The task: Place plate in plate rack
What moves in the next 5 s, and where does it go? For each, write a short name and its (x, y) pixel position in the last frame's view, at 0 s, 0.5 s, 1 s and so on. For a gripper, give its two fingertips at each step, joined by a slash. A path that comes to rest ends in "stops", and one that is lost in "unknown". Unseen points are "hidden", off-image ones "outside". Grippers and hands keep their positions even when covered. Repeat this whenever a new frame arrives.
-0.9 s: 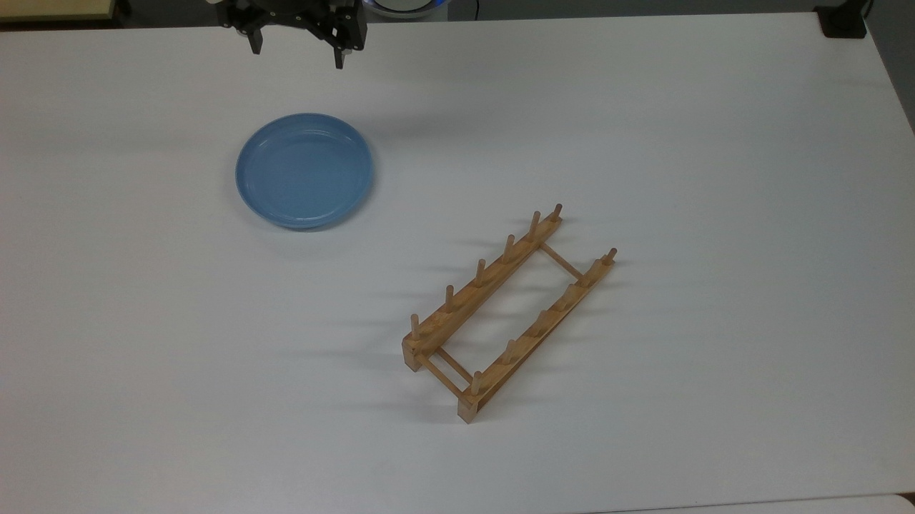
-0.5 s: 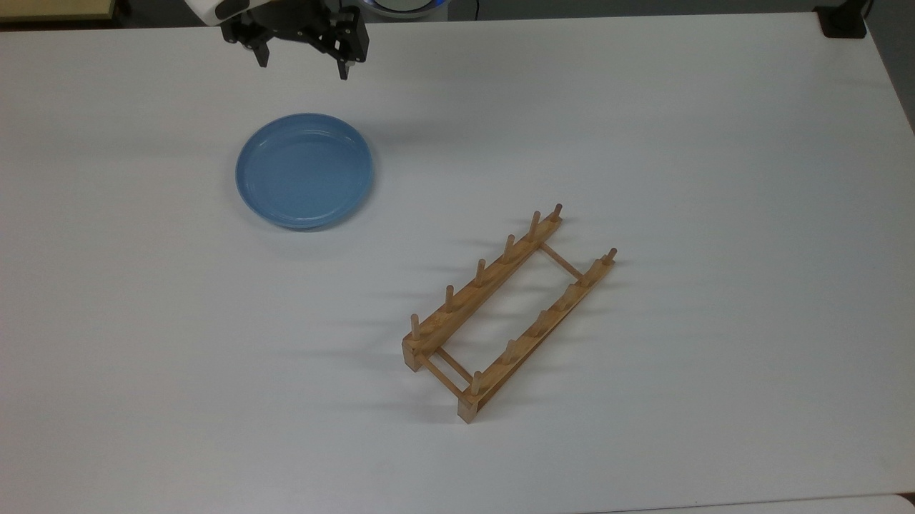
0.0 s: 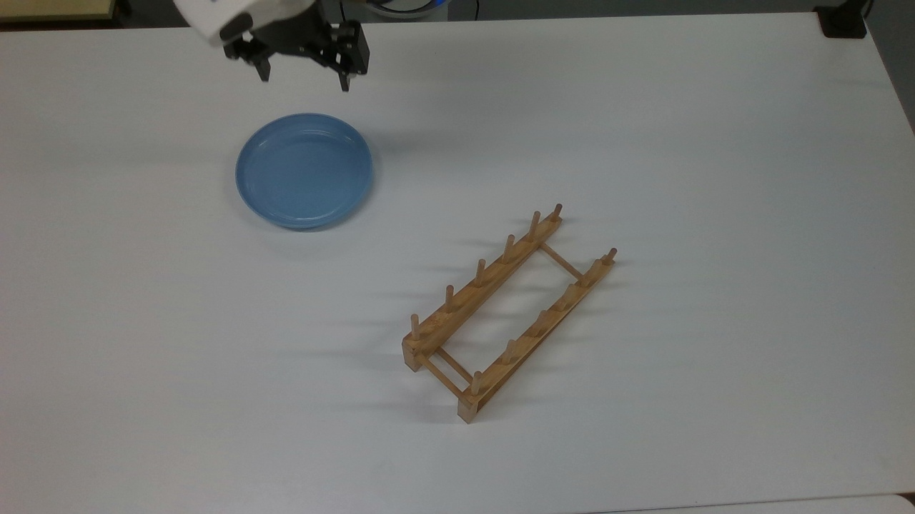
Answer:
blue plate: (305, 171) (305, 171) (305, 171) (308, 171) (317, 176) (313, 178) (338, 153) (452, 156) (548, 178) (588, 183) (583, 205)
gripper: (270, 78)/(342, 87) (242, 149)/(307, 140) (240, 196)/(297, 182) (239, 210)/(287, 196) (260, 203)/(267, 201) (247, 198)/(251, 197) (219, 149)/(224, 148) (354, 123)/(360, 123) (481, 140)/(485, 141) (544, 142)/(547, 143) (548, 169)/(550, 170)

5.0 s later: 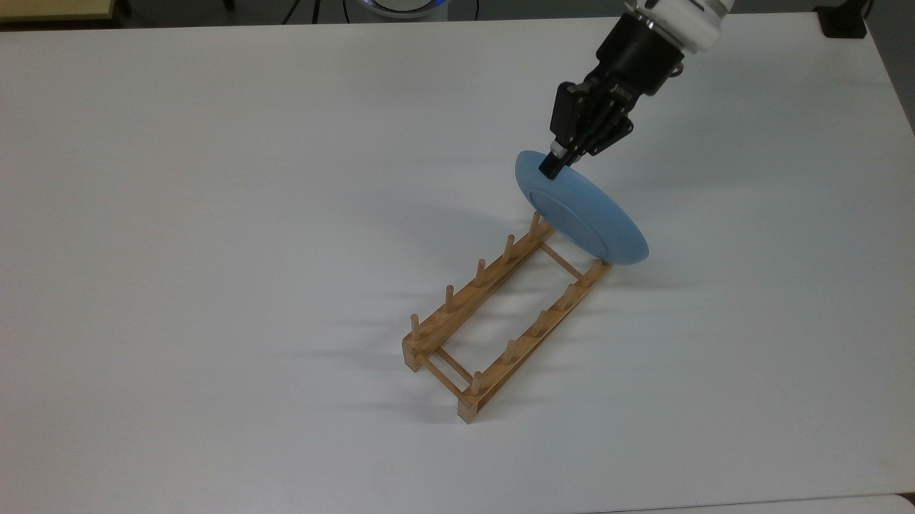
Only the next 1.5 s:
blue plate: (582, 207) (579, 214) (585, 226) (584, 225)
gripper: (548, 172)/(550, 173) (549, 183)/(552, 184) (550, 171)/(581, 185) (573, 141)/(640, 154)

